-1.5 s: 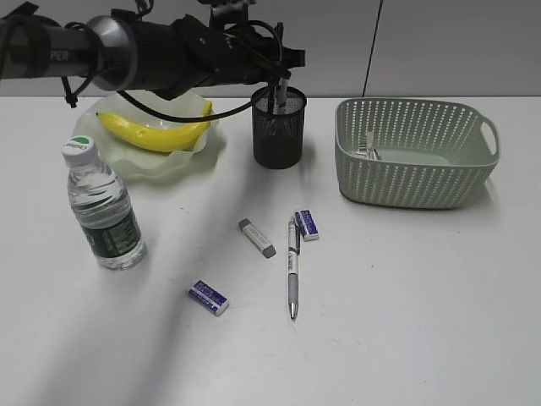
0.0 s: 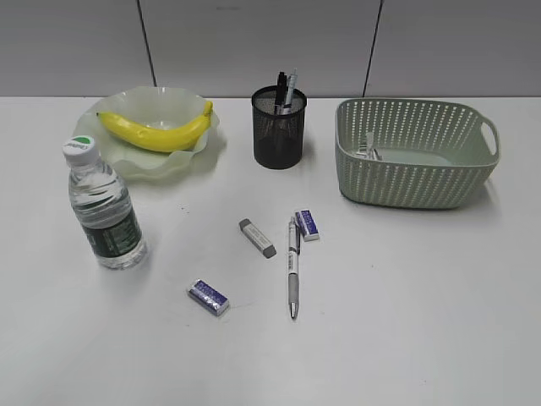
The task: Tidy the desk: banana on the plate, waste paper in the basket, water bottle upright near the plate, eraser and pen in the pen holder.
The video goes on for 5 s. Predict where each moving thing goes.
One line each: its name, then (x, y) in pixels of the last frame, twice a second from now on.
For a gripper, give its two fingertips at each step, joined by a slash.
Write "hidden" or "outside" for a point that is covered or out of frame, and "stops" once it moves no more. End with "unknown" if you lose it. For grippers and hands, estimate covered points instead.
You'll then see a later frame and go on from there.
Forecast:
white pen with grey grip: (293, 267) (293, 267) (293, 267) (293, 267) (293, 267) (293, 267) (282, 204) (264, 83) (268, 67) (269, 105) (270, 115)
robot's right gripper: outside outside outside (402, 163)/(433, 152) (275, 224)/(305, 217) (278, 281)/(301, 275) (296, 264)/(304, 261) (260, 76)/(269, 74) (265, 66)/(272, 64) (263, 85)/(279, 79) (325, 96)/(347, 88)

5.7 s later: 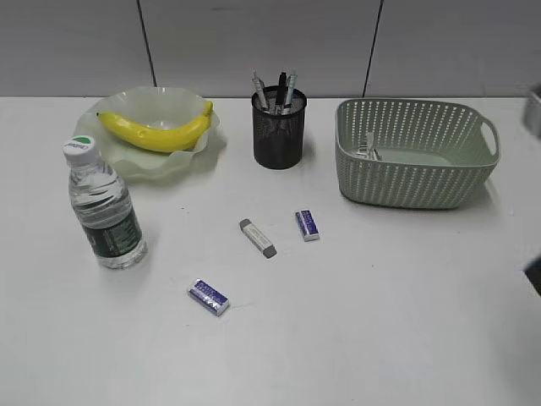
grey and white eraser: (257, 238) (257, 238) (257, 238) (257, 238) (257, 238) (257, 237) (260, 215) (268, 152) (273, 130) (277, 108) hidden
robot's left gripper: outside outside (30, 250)/(50, 256) (207, 268)/(229, 265) (255, 226)/(283, 221) (247, 239)/(275, 235) (253, 244)/(262, 242) (266, 116)/(275, 113) (282, 87)/(289, 85) (276, 81)/(291, 80) (243, 58)/(268, 56)
robot's right gripper: (533, 271)/outside outside outside stops

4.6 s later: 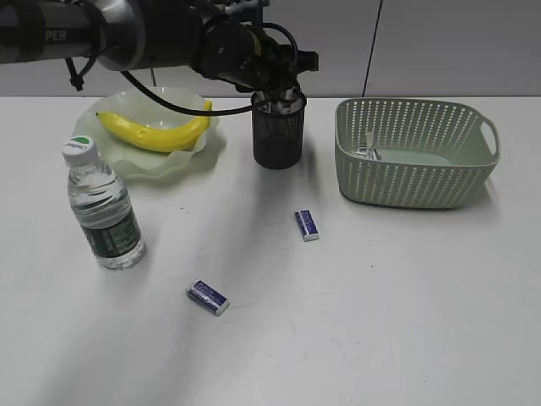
blue-sleeved eraser: (208, 297) (208, 297) (208, 297) (208, 297) (208, 297) (208, 297) (209, 296) (211, 295) (213, 294) (240, 202) (274, 98)
robot's left gripper: (272, 81)/(293, 79) (212, 23)/(240, 21) outside outside stops
robot's right gripper: outside outside outside outside outside (359, 151)/(379, 132) (209, 270)/(230, 249) (189, 304)/(220, 277) (206, 309)/(218, 298) (251, 172)/(264, 164) (276, 72)/(289, 66)

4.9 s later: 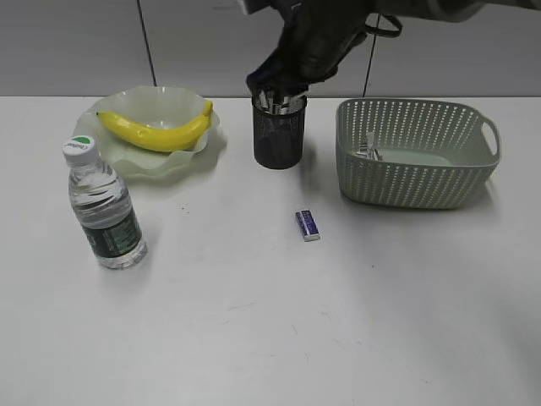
blue-sleeved eraser: (307, 225) (307, 225) (307, 225) (307, 225) (307, 225) (307, 225) (307, 225) (307, 225) (307, 225) (307, 225) (302, 212)
robot's left gripper: outside outside outside outside outside outside outside (211, 189)/(236, 190) (296, 206)/(327, 204) (294, 220)/(325, 219) (299, 228)/(312, 228)
robot's right gripper: (284, 87)/(297, 81) (268, 90)/(279, 84) (270, 101)/(293, 89) (333, 75)/(359, 64) (460, 174)/(492, 160) outside outside stops

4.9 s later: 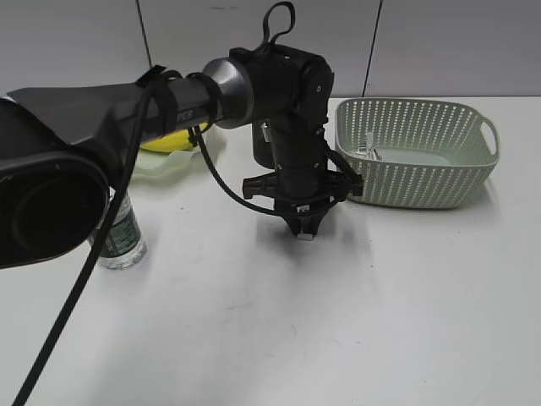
blue-sleeved eraser: (304, 224) (288, 150) (274, 85) (276, 104) stops
robot's left gripper: (299, 229)/(312, 229) (282, 117)/(296, 117) (277, 78)/(288, 75) (269, 96)/(297, 89) (194, 12)/(232, 11) outside outside outside stops

